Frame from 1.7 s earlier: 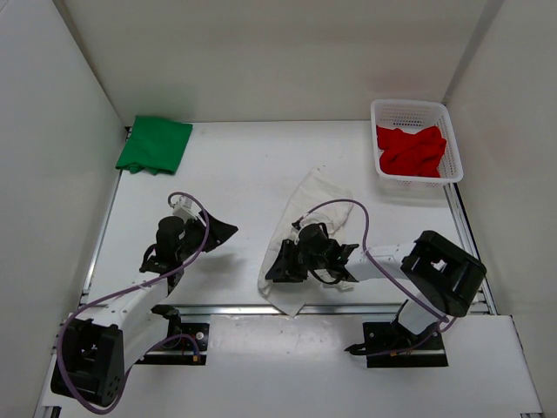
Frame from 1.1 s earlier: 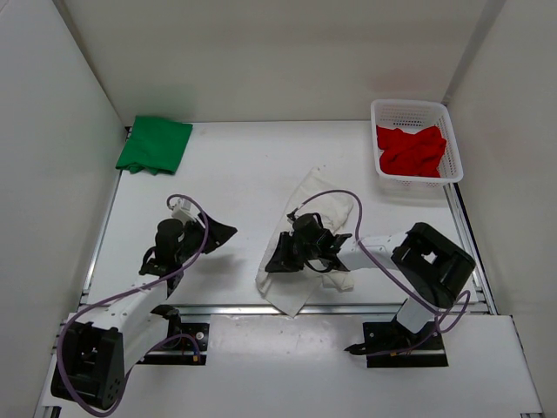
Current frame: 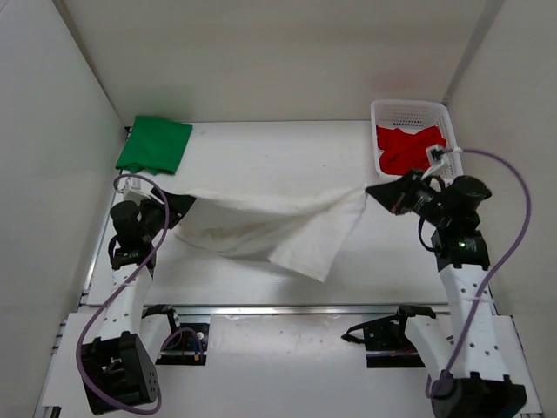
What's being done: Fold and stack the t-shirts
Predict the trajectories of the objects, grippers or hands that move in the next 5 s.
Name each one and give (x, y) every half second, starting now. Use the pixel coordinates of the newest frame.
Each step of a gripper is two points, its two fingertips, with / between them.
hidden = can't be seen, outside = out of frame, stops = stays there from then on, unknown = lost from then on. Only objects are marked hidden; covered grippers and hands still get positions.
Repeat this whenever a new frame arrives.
white t-shirt: (277, 226) (288, 241) (291, 245) (285, 243) (242, 238) (245, 232) (252, 224) (260, 215) (265, 211) stops
robot's left gripper: (187, 202)/(194, 196) (199, 220)/(211, 214) (196, 233)/(205, 227) (201, 202)/(201, 202) (179, 175)/(179, 175) (212, 125)/(212, 125) (181, 136)/(200, 123) (172, 214)/(174, 214) (150, 251)/(156, 244) (157, 256)/(165, 246) (157, 248)/(161, 240)
robot's right gripper: (365, 186)/(366, 186) (354, 224)/(355, 225) (351, 223)/(352, 224) (349, 224)/(350, 225) (342, 225)/(344, 225) (345, 222)/(347, 222) (354, 185)/(357, 188) (326, 209)/(331, 211) (312, 244)/(318, 244) stops

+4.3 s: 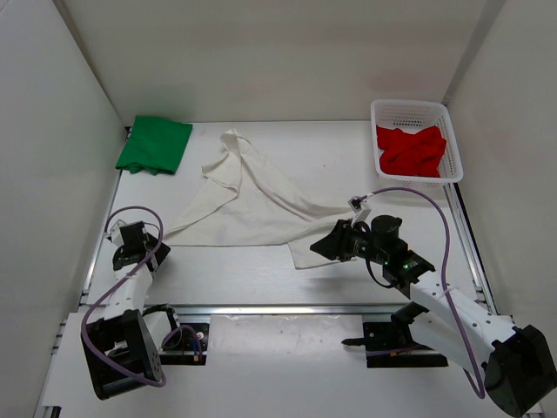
white t-shirt: (265, 211) (265, 211) (265, 211) (265, 211) (265, 210) (266, 210) (266, 210) (266, 210) (266, 208) (267, 200) (275, 192)
robot's left gripper: (154, 262)/(163, 250) (158, 250)/(163, 242) (155, 246)/(160, 238) (160, 237)/(160, 236) (180, 217)/(180, 217) (185, 222)/(185, 222) (193, 224)/(193, 224) (194, 227)/(194, 227) (195, 227)/(195, 227) (196, 227)/(196, 227) (164, 125)/(164, 125)
robot's right gripper: (311, 246)/(316, 246) (309, 246)/(315, 246) (309, 247)/(314, 246) (310, 247)/(315, 246) (338, 248)/(346, 250) (354, 255)/(364, 258) (349, 251)/(356, 254) (345, 252)/(354, 256) (350, 258)/(353, 260) (349, 259)/(351, 260) (386, 153)/(388, 153)

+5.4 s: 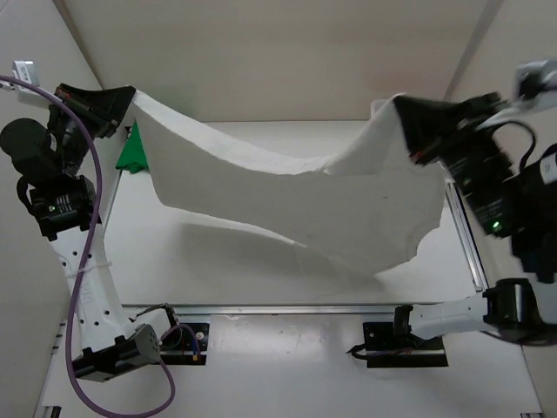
white t-shirt: (301, 188) (265, 232) (272, 164) (274, 155) (272, 185) (271, 192) (270, 191) (268, 183) (264, 177) stops
robot's left gripper: (130, 87)/(130, 87) (180, 153)/(180, 153) (181, 81)/(181, 81) (130, 52)/(130, 52) (167, 214)/(167, 214) (176, 239)/(176, 239) (172, 226)/(172, 226) (171, 195)/(171, 195) (170, 192)/(170, 192) (162, 196)/(166, 190) (175, 229)/(179, 220)
robot's right gripper: (383, 98)/(386, 97) (368, 109)/(371, 109) (382, 59)/(384, 60) (425, 13)/(427, 14) (376, 236)/(378, 237) (367, 259)/(369, 259) (363, 207)/(364, 208) (352, 163)/(354, 164) (342, 145)/(343, 146) (344, 147)/(346, 147) (368, 206)/(376, 212)

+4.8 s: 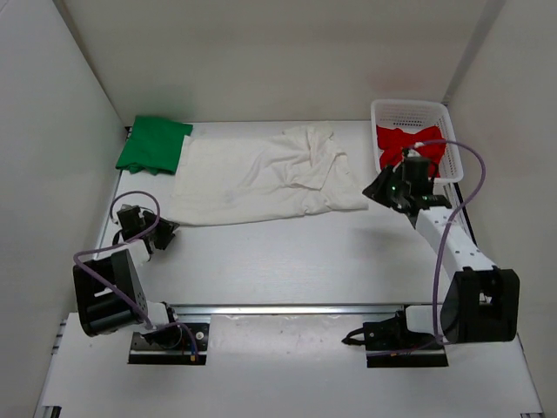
white t-shirt: (264, 177) (264, 177) (264, 177) (272, 187) (278, 204) (278, 210) stops
robot's left gripper: (173, 233)/(177, 224) (179, 223)/(181, 218) (182, 216)/(182, 216) (178, 223)/(178, 223) (173, 246)/(173, 246) (161, 252)/(176, 233) (233, 231)/(238, 230) (237, 241)/(241, 240) (234, 243)/(238, 242) (234, 242)/(237, 241) (251, 242)/(255, 241)
robot's right gripper: (364, 191)/(369, 194) (363, 204)/(370, 211) (361, 203)/(362, 205) (377, 228)/(378, 230) (378, 260)/(380, 262) (379, 240)/(394, 252) (332, 239)/(340, 241) (328, 239)/(335, 242) (326, 242)/(330, 244) (307, 209)/(310, 211) (308, 224)/(310, 224)

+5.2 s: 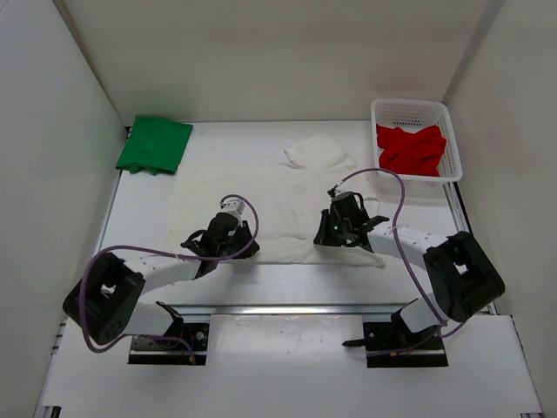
white t-shirt: (278, 210) (274, 223) stops
robot's left gripper: (254, 246)/(258, 246) (244, 265)/(247, 265) (228, 206)/(234, 203) (179, 173)/(184, 169) (172, 174)/(179, 170) (170, 180)/(178, 175) (171, 180)/(175, 177) (174, 181)/(174, 181) (180, 174)/(180, 174) stops
robot's right gripper: (315, 240)/(316, 240) (317, 262)/(319, 262) (319, 242)/(322, 243) (319, 259)/(321, 259) (317, 256)/(320, 256) (316, 255)/(319, 255) (317, 254)/(319, 254) (312, 231)/(317, 232) (326, 158)/(334, 161) (319, 149)/(330, 150) (319, 150)/(329, 152)

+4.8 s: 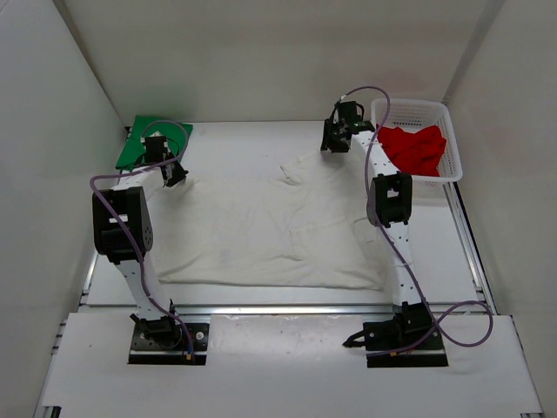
white t-shirt: (273, 226) (273, 226) (273, 226) (273, 228) (270, 237) (271, 242) (272, 247) stops
robot's left gripper: (184, 177)/(184, 177) (184, 177)/(184, 177) (182, 185)/(182, 185) (180, 178)/(180, 178) (179, 189)/(179, 189) (162, 184)/(162, 184) (162, 209)/(162, 209) (160, 219)/(161, 217) (189, 201)/(194, 198) (243, 235)/(246, 234) (243, 237)/(246, 236)
robot's right gripper: (321, 150)/(331, 151) (319, 150)/(325, 151) (324, 147)/(325, 148) (328, 147)/(330, 148) (355, 195)/(357, 195) (372, 214)/(373, 215) (370, 238)/(371, 238) (359, 257)/(361, 258) (343, 237)/(345, 238) (321, 227)/(332, 228) (315, 224)/(326, 224)

